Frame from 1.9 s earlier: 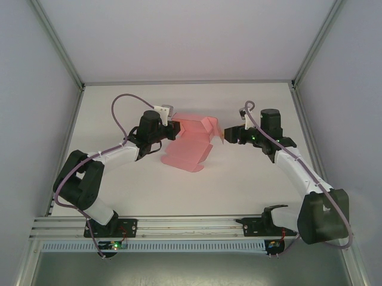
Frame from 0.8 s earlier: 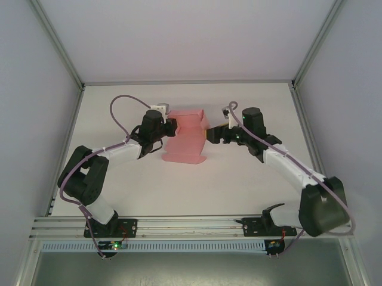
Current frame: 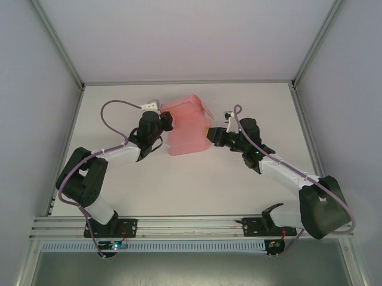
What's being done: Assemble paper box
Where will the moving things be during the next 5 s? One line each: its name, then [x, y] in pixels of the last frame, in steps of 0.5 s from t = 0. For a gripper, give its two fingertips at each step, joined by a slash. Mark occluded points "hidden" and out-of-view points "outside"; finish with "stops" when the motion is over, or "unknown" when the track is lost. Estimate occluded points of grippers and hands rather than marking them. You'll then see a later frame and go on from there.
pink paper box: [187, 125] [190, 129] [192, 133] [191, 137] [188, 137] [187, 137] [187, 136] [189, 135] [191, 134] [194, 133] [196, 132]
robot's left gripper: [169, 114]/[170, 114] [171, 112]/[171, 111] [178, 116]/[179, 116] [181, 119]/[182, 119] [180, 119]/[181, 119] [179, 119]/[179, 119] [178, 121]/[179, 121] [177, 121]/[178, 121] [175, 119]/[176, 119] [175, 119]/[177, 119] [180, 119]/[182, 119]
robot's right gripper: [206, 129]/[208, 129] [211, 124]/[218, 124] [226, 114]/[239, 112] [214, 123]/[221, 118] [205, 128]/[210, 123] [202, 129]/[209, 123] [202, 129]/[209, 123] [201, 125]/[208, 120] [209, 114]/[211, 113] [213, 110]/[214, 110] [219, 110]/[220, 110]

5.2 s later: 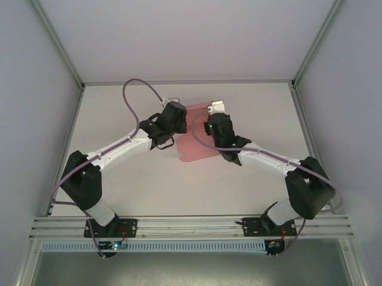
pink paper box: [198, 132] [192, 135] [186, 139] [174, 148] [176, 149] [177, 151] [176, 151] [176, 152] [177, 152] [178, 151] [181, 150]
robot's left gripper: [179, 120]/[180, 120] [175, 122]/[176, 122] [179, 117]/[180, 117] [187, 126]/[187, 127] [191, 143]/[190, 144] [205, 130]/[196, 149] [176, 94]/[193, 112] [138, 139]/[161, 145] [149, 154]/[161, 157] [149, 149]/[162, 154] [150, 143]/[163, 148]
robot's right gripper: [215, 112]/[217, 112] [199, 115]/[218, 107] [226, 113]/[248, 110] [238, 121]/[259, 121] [242, 125]/[264, 126] [246, 124]/[267, 127] [239, 126]/[260, 128] [202, 123]/[211, 109] [184, 132]/[183, 118] [187, 134]/[186, 132] [194, 134]/[194, 133]

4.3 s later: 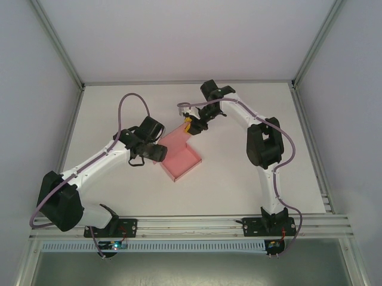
pink paper box: [177, 152] [180, 151] [182, 149] [184, 143] [185, 134] [186, 125] [186, 125] [186, 129] [186, 133] [184, 138] [182, 142]
robot's left gripper: [150, 149]/[162, 154] [150, 147]/[163, 152] [155, 141]/[165, 146] [164, 134]/[165, 134] [166, 122]/[166, 122] [169, 116]/[170, 116] [170, 118]/[171, 118] [173, 122]/[174, 122] [163, 128]/[180, 126] [145, 124]/[166, 118] [158, 139]/[173, 128]
robot's right gripper: [185, 131]/[184, 127] [191, 135]/[191, 135] [197, 134]/[197, 134] [199, 125]/[199, 124] [197, 113]/[198, 113] [198, 108]/[198, 108] [199, 111]/[199, 111] [202, 120]/[202, 120] [202, 124]/[202, 124] [201, 128]/[201, 128] [198, 131]/[199, 131]

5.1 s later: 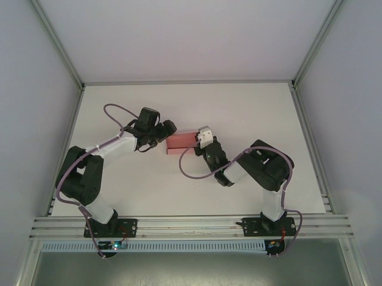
robot's left gripper: [162, 139]/[174, 129] [168, 142]/[176, 135] [166, 142]/[175, 136] [166, 143]/[175, 137] [166, 145]/[175, 140] [168, 145]/[177, 140] [169, 145]/[178, 139] [161, 138]/[172, 132] [171, 139]/[175, 136] [171, 139]/[173, 138] [170, 138]/[170, 138]
robot's right gripper: [199, 132]/[199, 132] [196, 139]/[201, 136] [185, 151]/[202, 137] [192, 125]/[209, 119] [191, 128]/[206, 129] [191, 133]/[200, 134] [194, 133]/[199, 133] [195, 133]/[199, 133] [196, 132]/[201, 132] [196, 129]/[207, 132] [193, 136]/[205, 141]

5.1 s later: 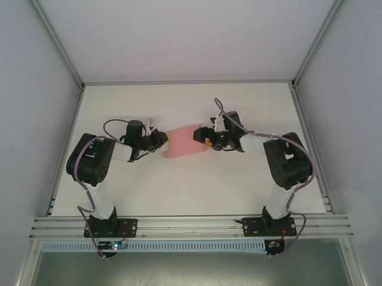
pink paper box: [186, 141] [188, 136] [193, 132] [200, 127] [204, 126] [204, 128] [203, 135] [202, 145] [198, 156] [193, 160] [192, 158]
robot's left gripper: [170, 138]/[170, 138] [169, 136]/[172, 133] [174, 112]/[189, 120] [190, 123]/[200, 143] [188, 125]/[195, 141] [189, 127]/[194, 137] [189, 134]/[193, 143] [187, 143]/[189, 151] [185, 156]/[185, 165] [182, 157]/[182, 165] [181, 157]/[182, 165]
robot's right gripper: [193, 136]/[203, 141] [193, 133]/[197, 136] [203, 124]/[207, 128] [208, 122]/[211, 127] [211, 120]/[213, 127] [210, 120]/[212, 130] [211, 116]/[218, 133] [225, 112]/[240, 118] [223, 122]/[239, 117] [206, 150]/[217, 137] [208, 149]/[215, 141]

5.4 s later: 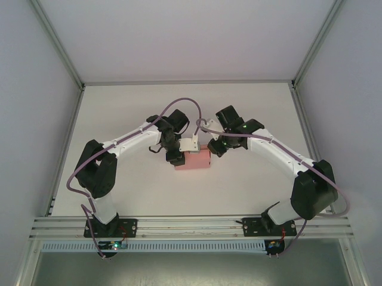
pink paper box: [193, 157] [189, 154] [190, 153] [190, 152] [190, 151] [190, 152] [190, 152] [191, 150] [191, 147] [191, 144] [191, 140]
robot's left gripper: [182, 155]/[183, 163] [180, 154]/[181, 161] [180, 153]/[181, 160] [180, 152]/[181, 160] [181, 151]/[182, 159] [180, 152]/[182, 159] [180, 151]/[182, 159] [182, 144]/[187, 157] [174, 132]/[184, 148] [170, 143]/[179, 154] [173, 138]/[178, 142]
robot's right gripper: [210, 146]/[212, 145] [205, 142]/[205, 142] [204, 140]/[205, 140] [204, 138]/[204, 138] [206, 139]/[206, 140] [206, 143]/[207, 143] [206, 142]/[207, 142] [206, 143]/[207, 142] [209, 140]/[209, 140] [206, 138]/[207, 138] [206, 137]/[206, 137]

